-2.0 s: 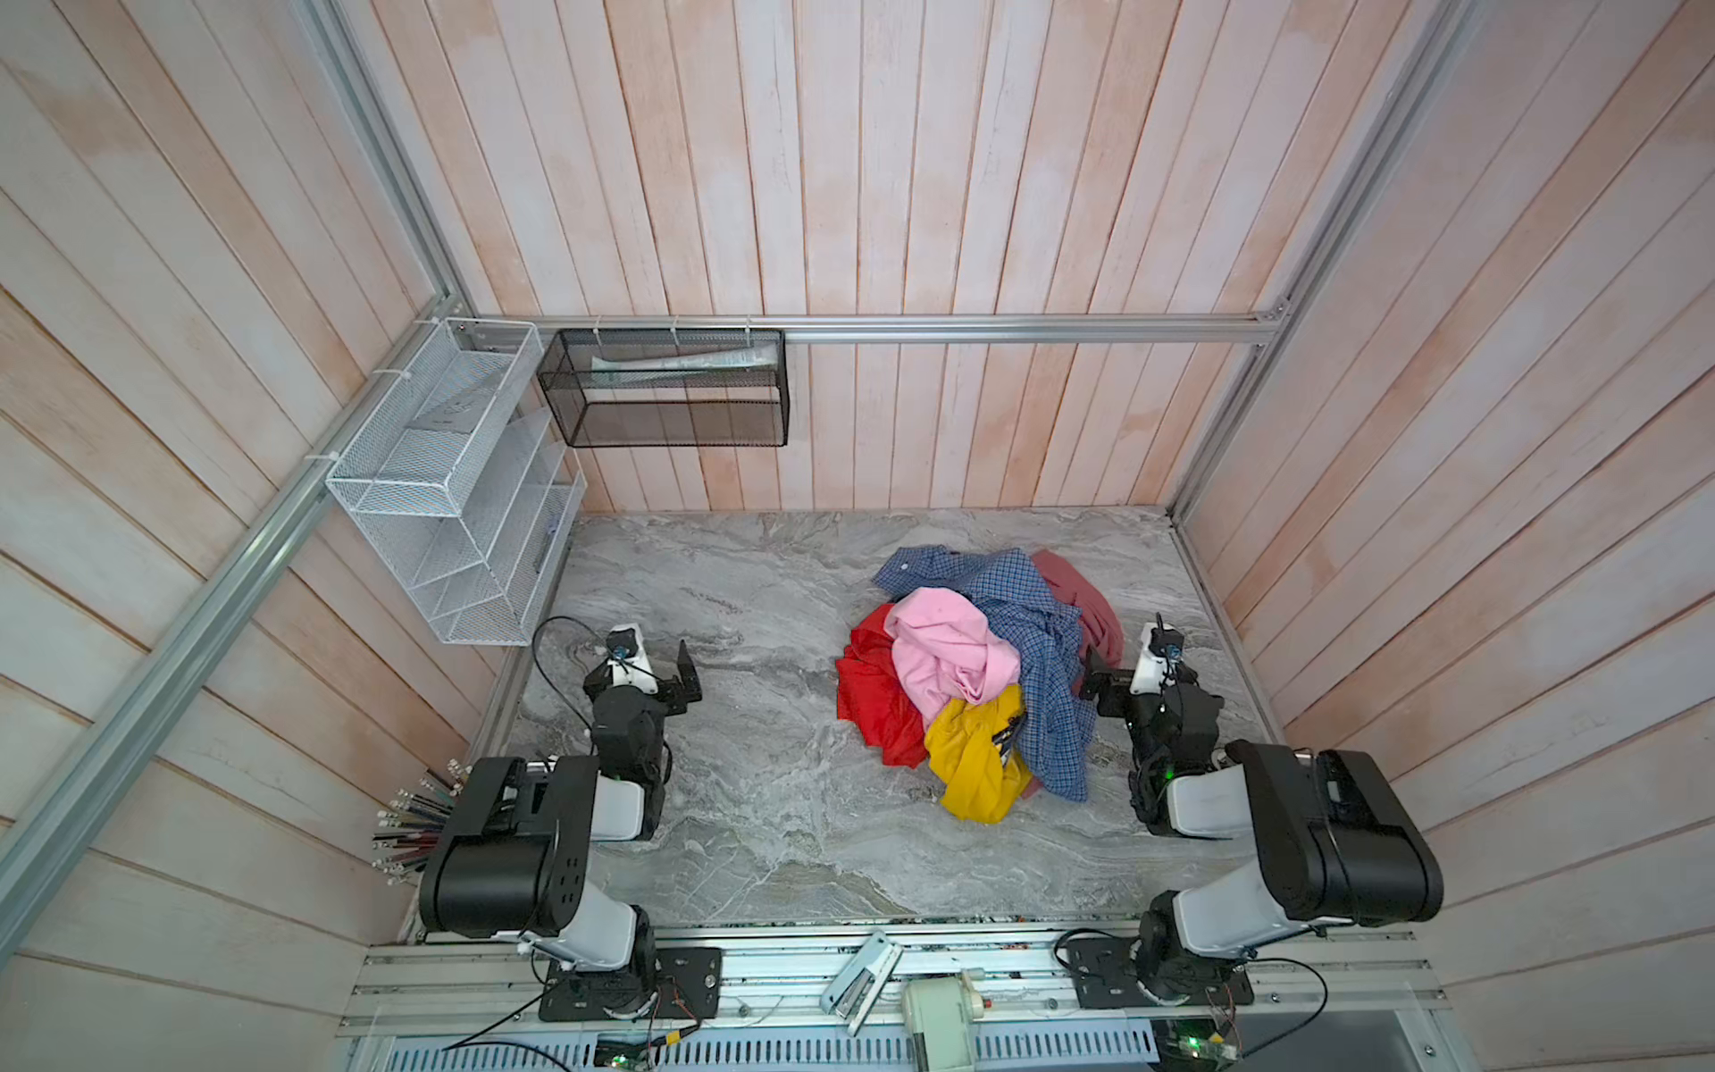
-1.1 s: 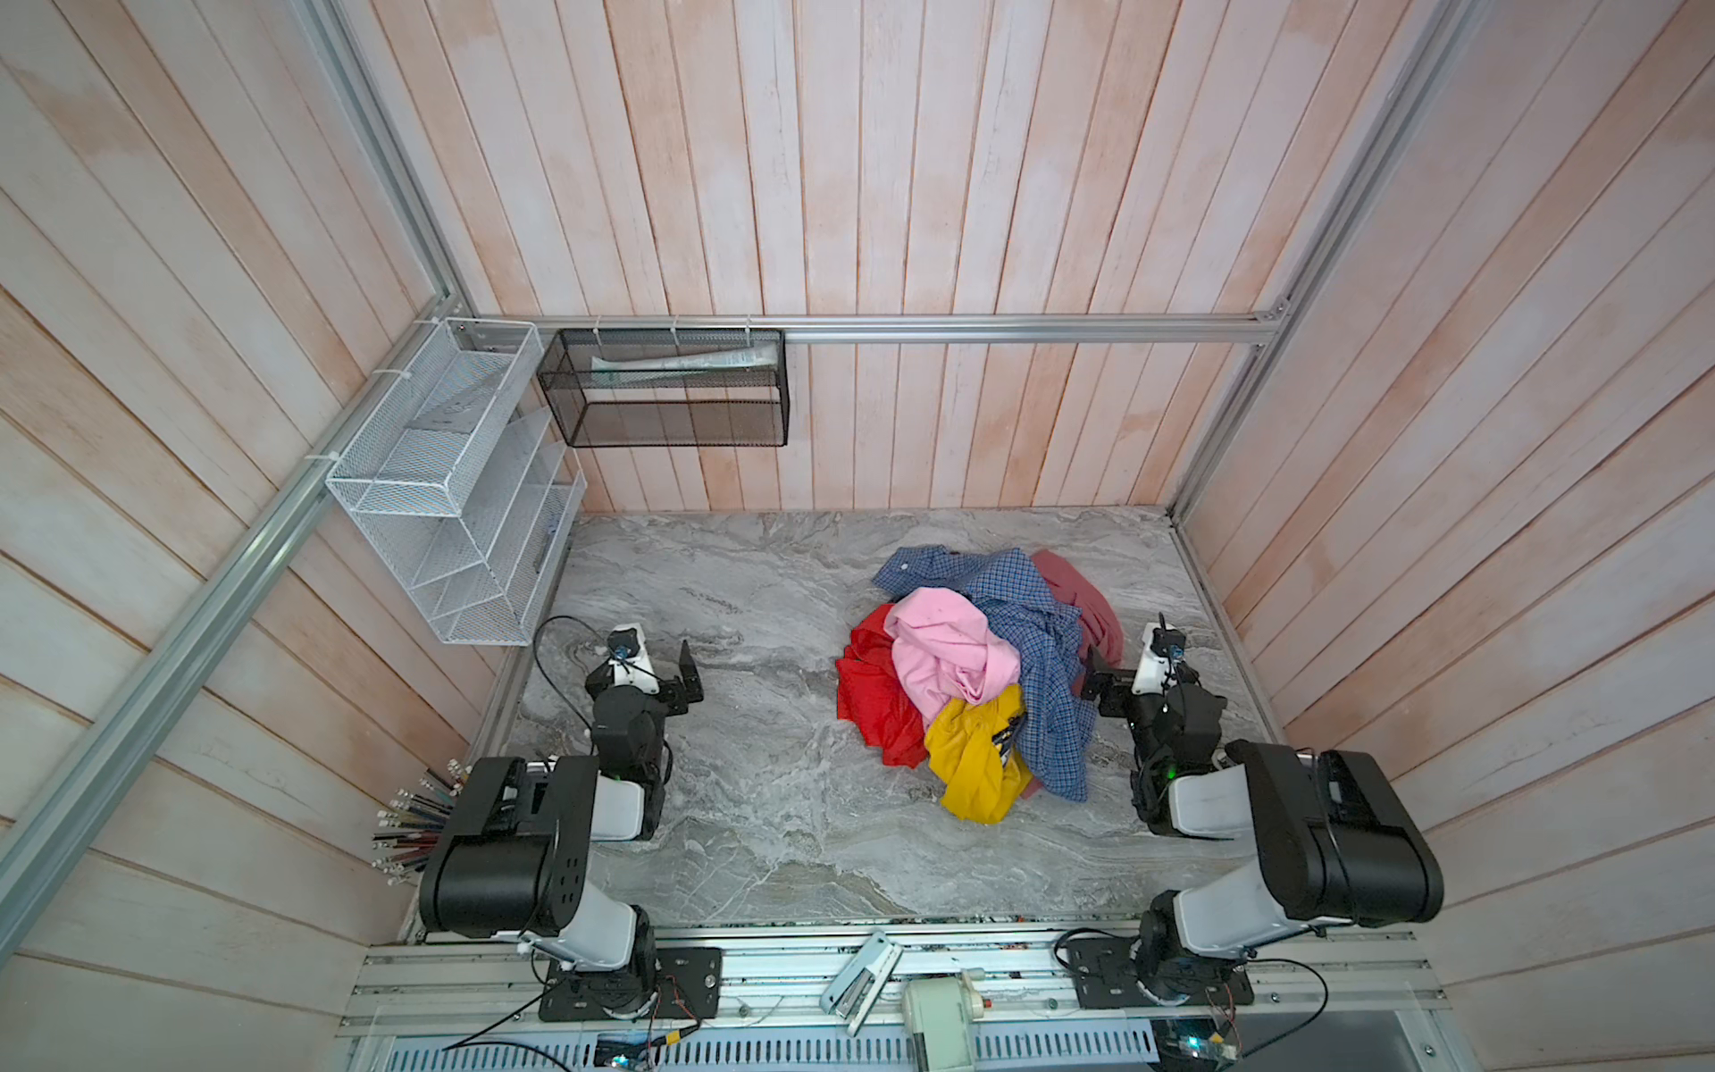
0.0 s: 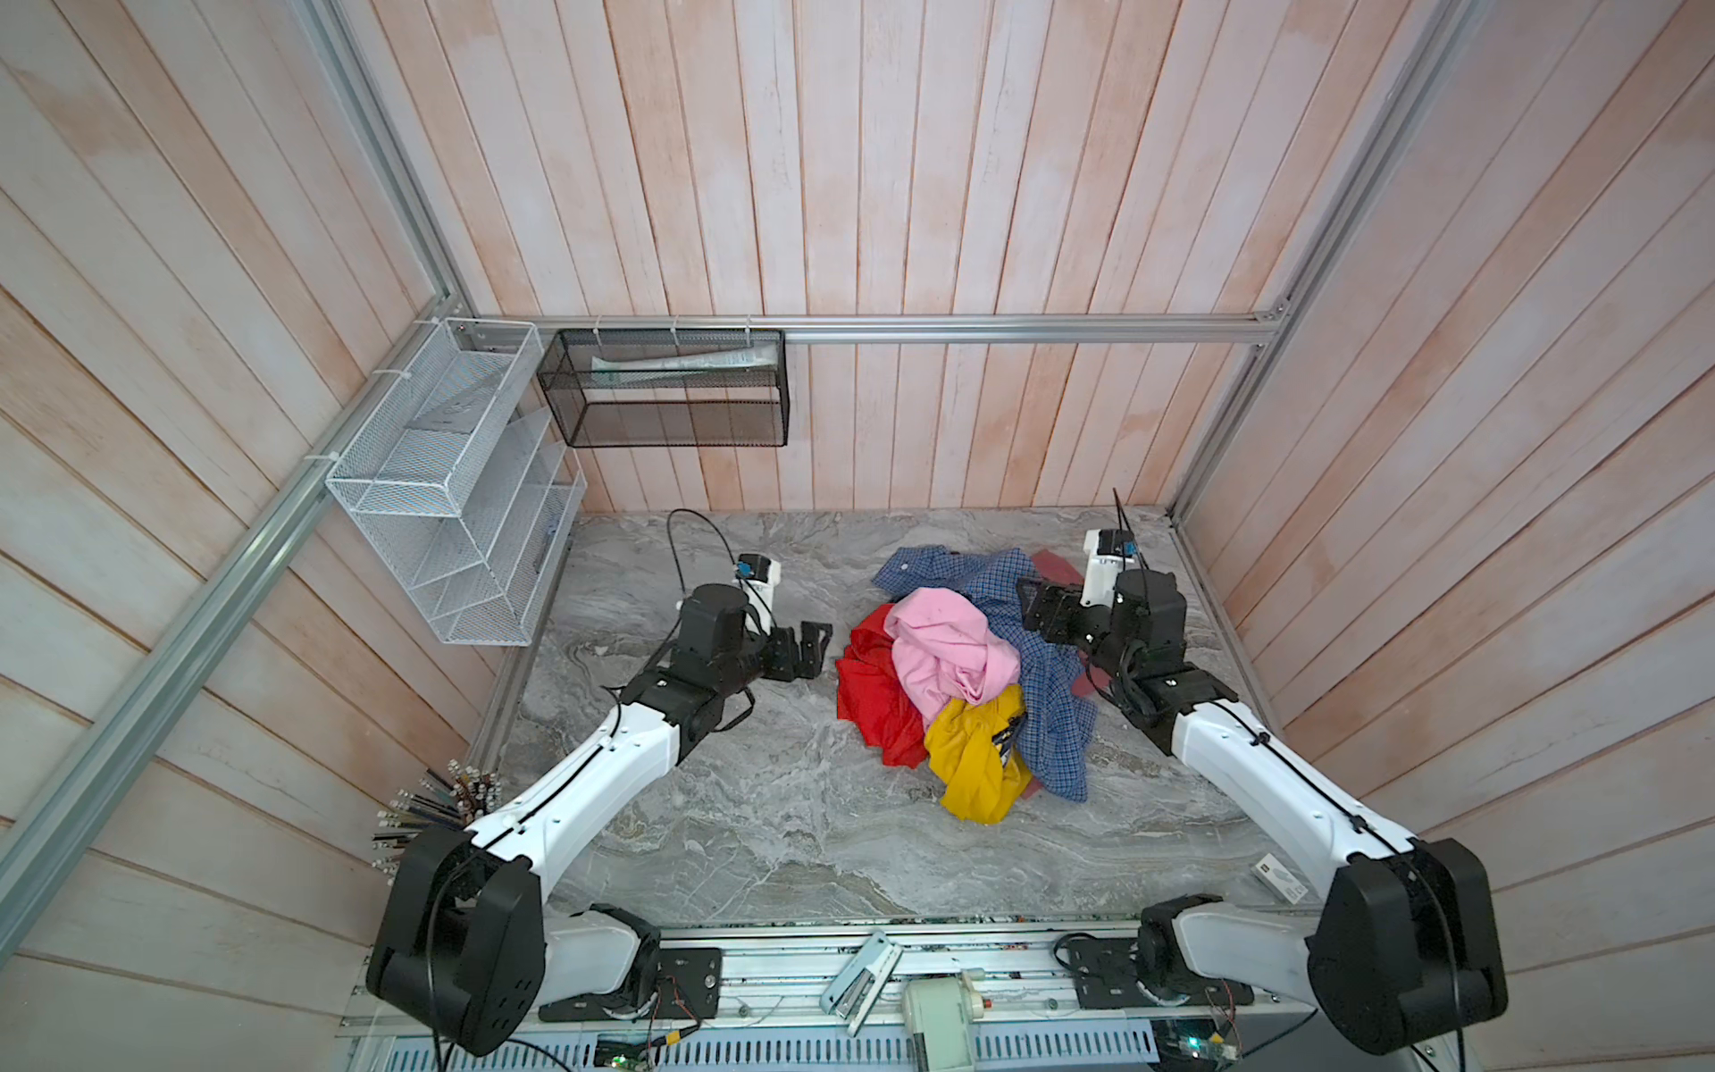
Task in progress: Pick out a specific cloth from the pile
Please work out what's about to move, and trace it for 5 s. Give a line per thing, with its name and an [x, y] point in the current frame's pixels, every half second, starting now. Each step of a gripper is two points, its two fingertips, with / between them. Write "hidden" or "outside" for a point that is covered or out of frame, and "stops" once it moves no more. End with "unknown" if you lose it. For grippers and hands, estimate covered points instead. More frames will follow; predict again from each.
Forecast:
yellow printed t-shirt: [978, 750] [978, 750] [978, 750] [978, 750] [984, 749] [992, 731] [1003, 708] [1015, 694] [1021, 681] [1026, 670] [1029, 656]
light pink cloth: [949, 651] [949, 651] [949, 651] [949, 651] [949, 652] [951, 668] [955, 678] [956, 684] stops
left gripper: [796, 622]/[833, 624] [884, 686]/[904, 706] [947, 731]/[954, 761] [959, 736]/[962, 759] [974, 729]/[976, 739] [986, 687]/[988, 695] [1004, 653]/[1008, 661] [1027, 634]/[1032, 642] [1042, 611]/[1047, 619] [1054, 587]/[1059, 595] [1066, 561]/[1071, 569]
right gripper: [1018, 582]/[1053, 584] [1014, 596]/[1040, 604] [1013, 612]/[1032, 625] [1019, 630]/[1032, 650] [1026, 648]/[1037, 670] [1020, 684]/[1031, 704] [1032, 681]/[1043, 703] [1050, 675]/[1063, 696] [1057, 673]/[1071, 693] stops

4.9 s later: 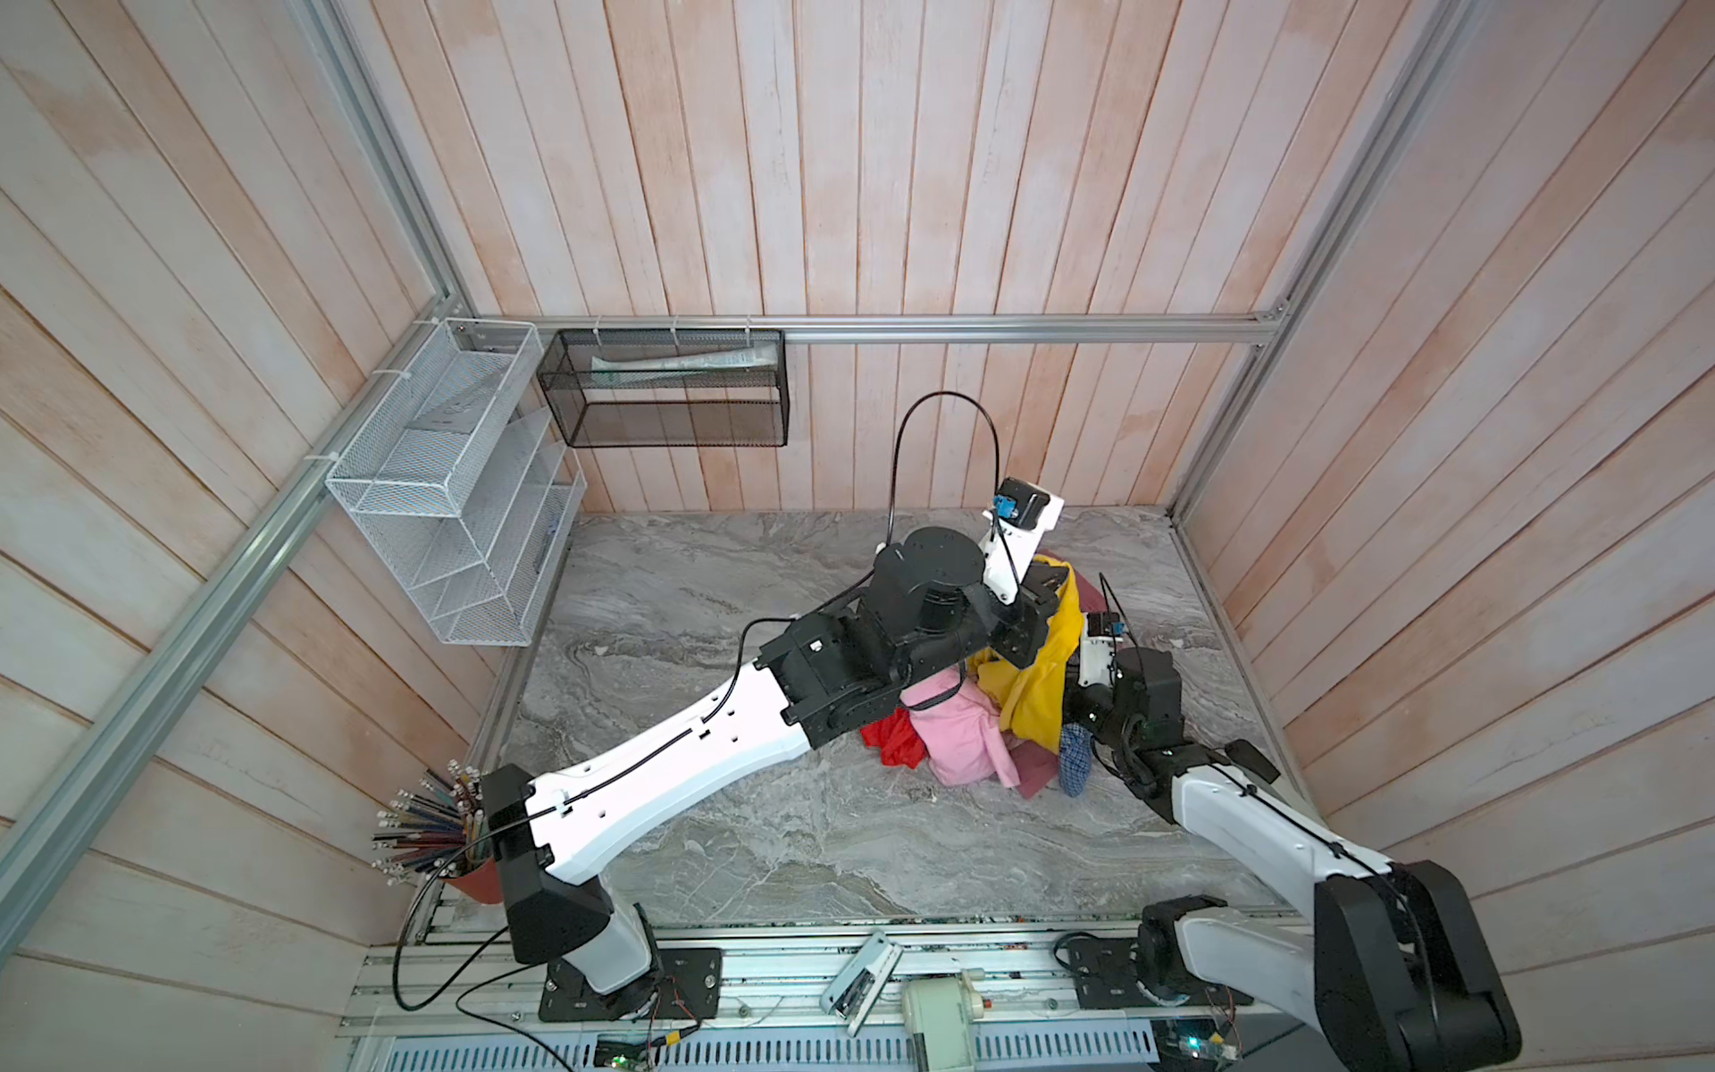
yellow printed t-shirt: [1029, 659] [1029, 647] [1043, 609] [1052, 577] [1024, 567] [908, 534] [793, 505] [710, 523] [710, 555] [724, 590] [730, 602]
left gripper: [1064, 568]/[1069, 576] [1071, 540]/[1076, 548] [1111, 464]/[1117, 472] [1131, 402]/[1137, 410] [1093, 343]/[1099, 354] [919, 292]/[927, 301] [750, 252]/[761, 260] [673, 373]/[681, 378] [691, 464]/[699, 466] [710, 549]/[718, 555] [698, 535]/[725, 541]
right gripper: [1061, 673]/[1077, 691] [1068, 670]/[1087, 687] [1069, 679]/[1088, 693] [1072, 678]/[1090, 692] [1071, 662]/[1090, 676] [1055, 633]/[1071, 654] [1040, 605]/[1053, 632] [1042, 598]/[1056, 624] stops

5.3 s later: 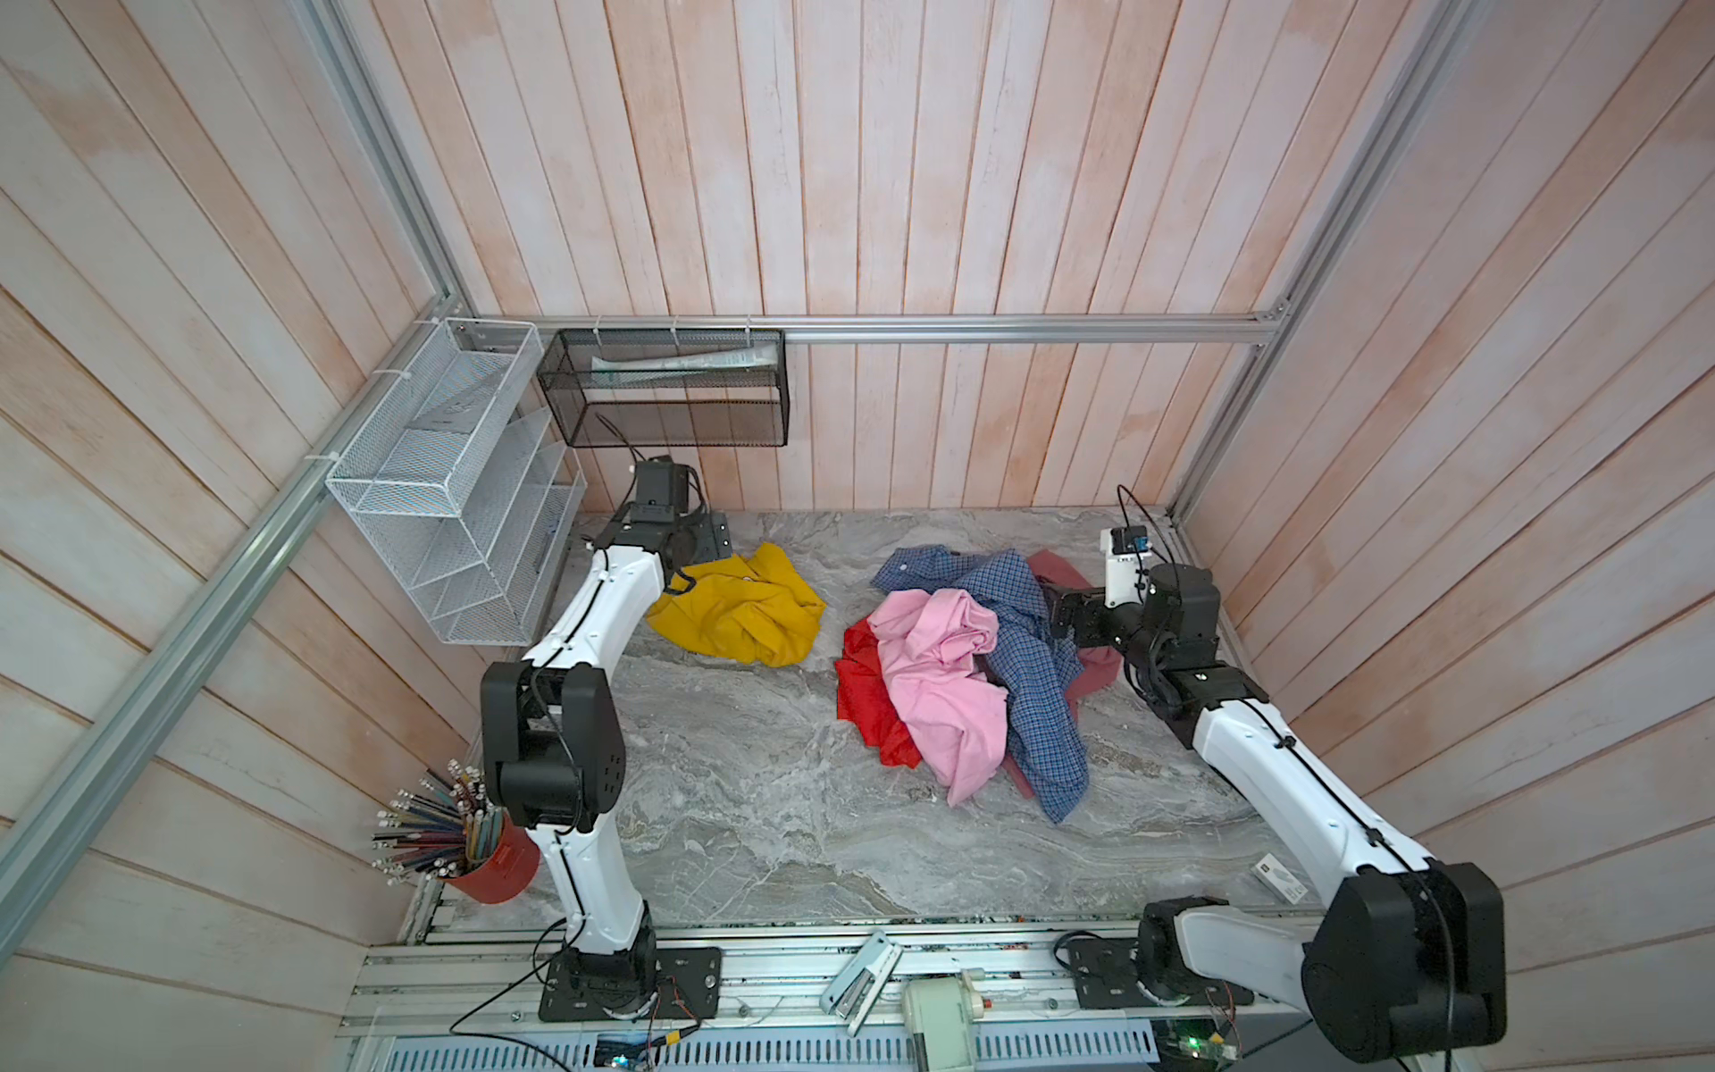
yellow printed t-shirt: [734, 608] [737, 614] [732, 619] [684, 596] [726, 644] [736, 679] [733, 680] [726, 671] [713, 644] [702, 594] [695, 589]
left gripper: [691, 528]/[729, 533] [718, 555]/[748, 563] [721, 576]/[732, 579] [681, 506]/[691, 508] [719, 569]/[730, 571] [735, 614]/[748, 620] [786, 626]/[801, 651] [807, 672]/[795, 704] [779, 639]/[776, 651] [748, 551]/[755, 557] [747, 559]/[755, 562]

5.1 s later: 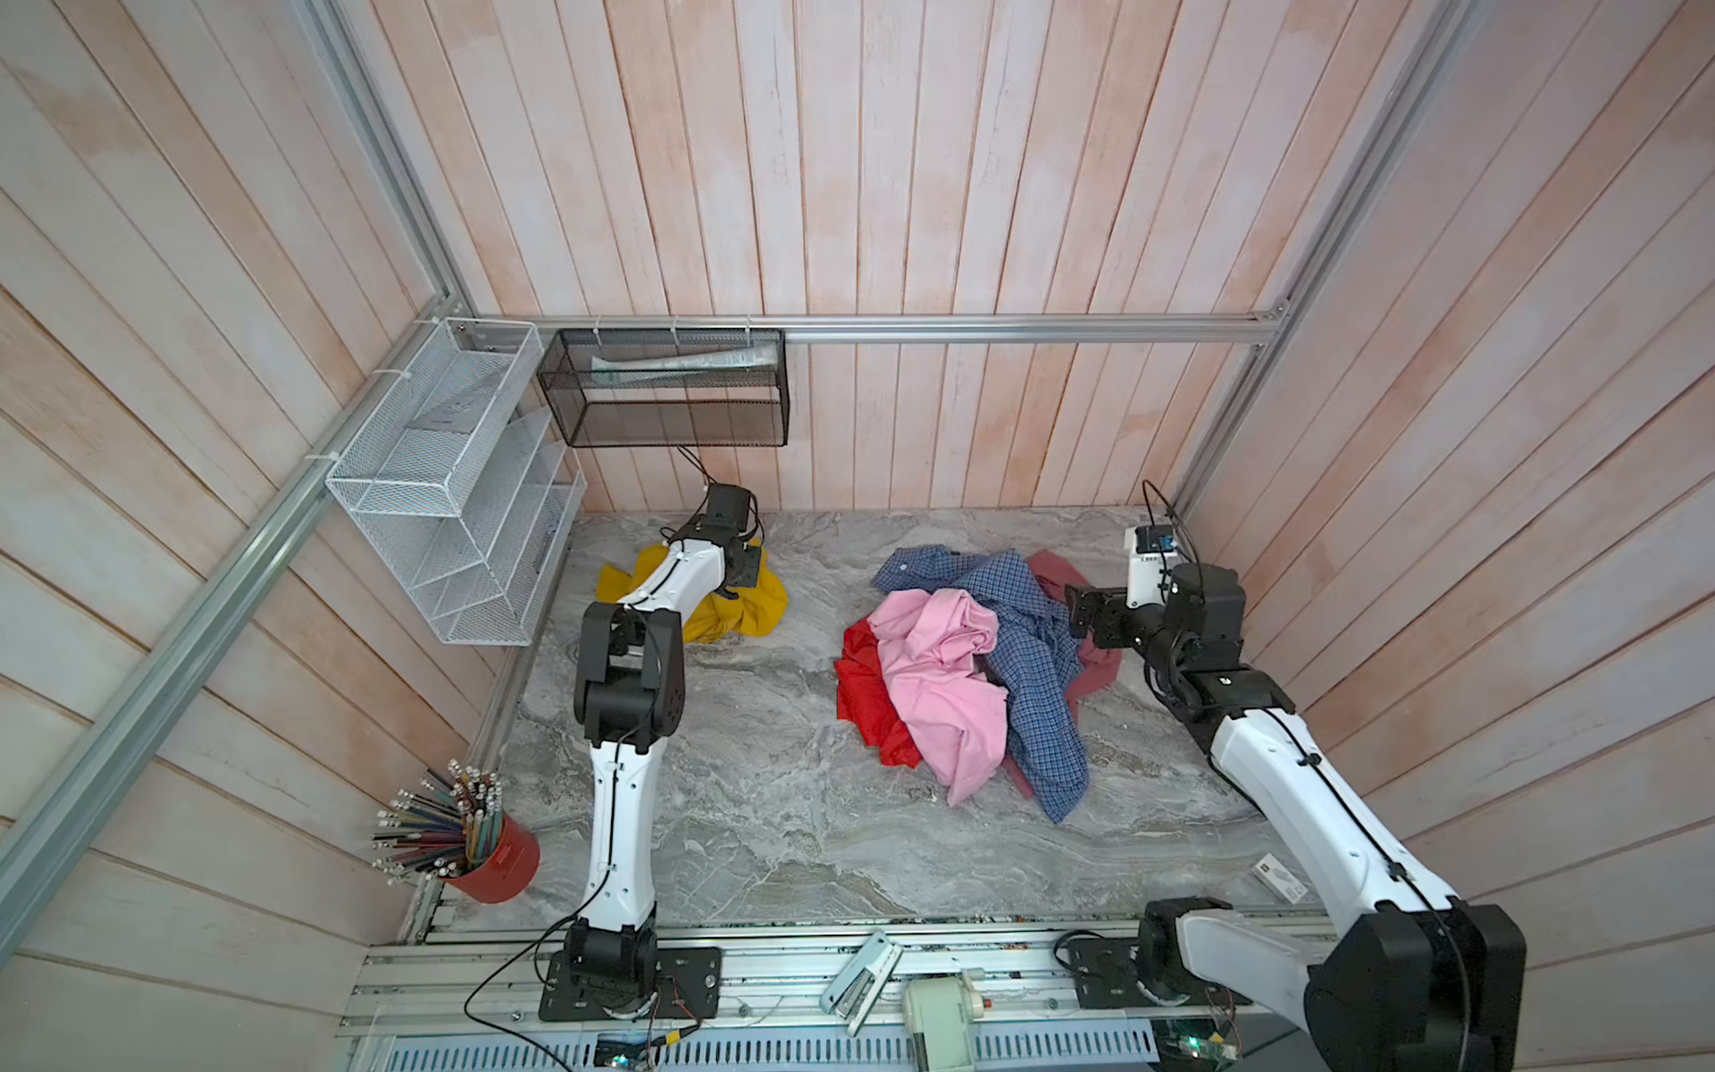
left gripper: [748, 565]/[756, 568] [746, 571]/[756, 574] [738, 562]/[763, 568] [717, 547]/[760, 554] [733, 588]/[778, 598] [715, 634]/[767, 641] [669, 655]/[736, 657] [639, 667]/[715, 665] [614, 665]/[690, 659] [595, 658]/[671, 650] [606, 650]/[683, 642]
right gripper: [1067, 587]/[1080, 614] [1070, 593]/[1083, 620] [1074, 597]/[1087, 624] [1078, 599]/[1093, 624] [1078, 602]/[1096, 626] [1079, 621]/[1107, 638] [1083, 639]/[1129, 650] [1087, 648]/[1152, 653] stops

